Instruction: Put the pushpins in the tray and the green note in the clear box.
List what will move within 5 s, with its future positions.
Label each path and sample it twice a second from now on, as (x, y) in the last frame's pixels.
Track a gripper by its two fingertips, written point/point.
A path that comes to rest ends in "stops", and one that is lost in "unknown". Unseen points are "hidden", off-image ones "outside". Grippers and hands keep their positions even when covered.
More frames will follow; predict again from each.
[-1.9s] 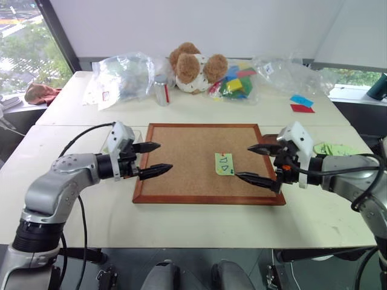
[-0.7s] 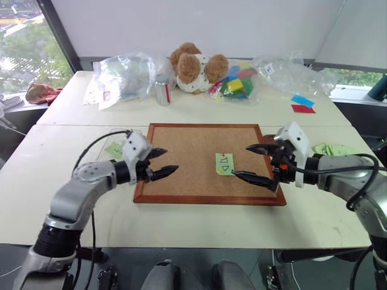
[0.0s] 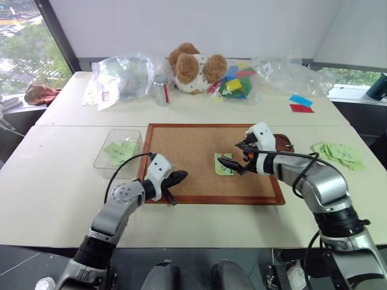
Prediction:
red pushpin: (223, 155) hidden (221, 154) (227, 140) (265, 130) (273, 142) (271, 143) hidden (273, 146) (273, 146) hidden
right gripper: (217, 158)/(235, 145) (214, 156)/(225, 150) (218, 154)/(221, 152) (224, 139)/(226, 138) (262, 129)/(264, 127) (270, 141)/(272, 138) (266, 142)/(270, 138) (265, 140)/(275, 137) (259, 146)/(277, 135) (258, 148)/(282, 135) (268, 140)/(293, 135)

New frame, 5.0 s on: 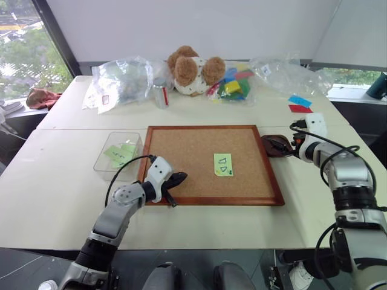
green pushpin: (232, 172) (232, 172) (231, 172) (231, 173) (239, 153) (282, 140) (274, 149) (272, 149) hidden (272, 149) (272, 149)
right gripper: (268, 140)/(293, 135) (231, 168)/(249, 154) (222, 177)/(231, 168) (229, 173)/(230, 171) (237, 153)/(238, 152) (279, 140)/(281, 138) (273, 149)/(284, 144) (270, 136)/(290, 130) (231, 157)/(248, 142) (217, 168)/(224, 159) (217, 171)/(222, 166)

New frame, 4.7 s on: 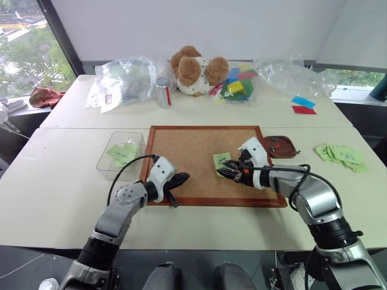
green note with drawn shapes: (224, 164) (224, 164) (224, 161) (227, 147) (224, 145) (217, 145) (211, 144) (206, 149) (202, 151) stops
yellow pushpin: (220, 173) (220, 173) (220, 170) (224, 157) (222, 157) hidden hidden (215, 146) (248, 135) (276, 136) (282, 143)
left gripper: (190, 175)/(187, 174) (190, 175)/(187, 174) (190, 175)/(187, 174) (195, 174)/(187, 169) (214, 154)/(209, 146) (222, 143)/(223, 139) (222, 146)/(222, 144) (218, 150)/(218, 149) (215, 151)/(214, 149) stops
right gripper: (216, 170)/(222, 163) (218, 172)/(221, 168) (219, 170)/(221, 168) (222, 157)/(224, 155) (220, 157)/(222, 155) (215, 158)/(216, 156) (210, 158)/(211, 156) (211, 150)/(213, 148) (246, 134)/(248, 133) (274, 135)/(276, 133) (277, 141)/(287, 138)

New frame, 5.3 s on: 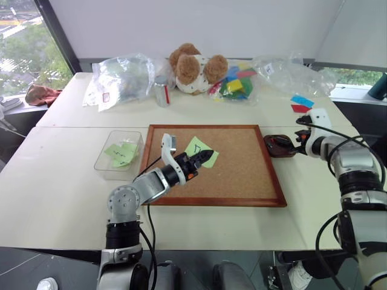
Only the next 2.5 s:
green note with drawn shapes: (201, 152) (194, 157) (145, 142) (108, 144) (120, 152) (119, 150)
left gripper: (214, 152)/(213, 150) (208, 156)/(207, 155) (155, 134)/(155, 133) (114, 133)/(113, 132) (129, 132)/(120, 132) (129, 124)/(110, 119)
right gripper: (272, 138)/(294, 133) (242, 143)/(255, 124) (225, 152)/(237, 129) (217, 156)/(227, 131) (212, 166)/(223, 140) (213, 166)/(224, 141)

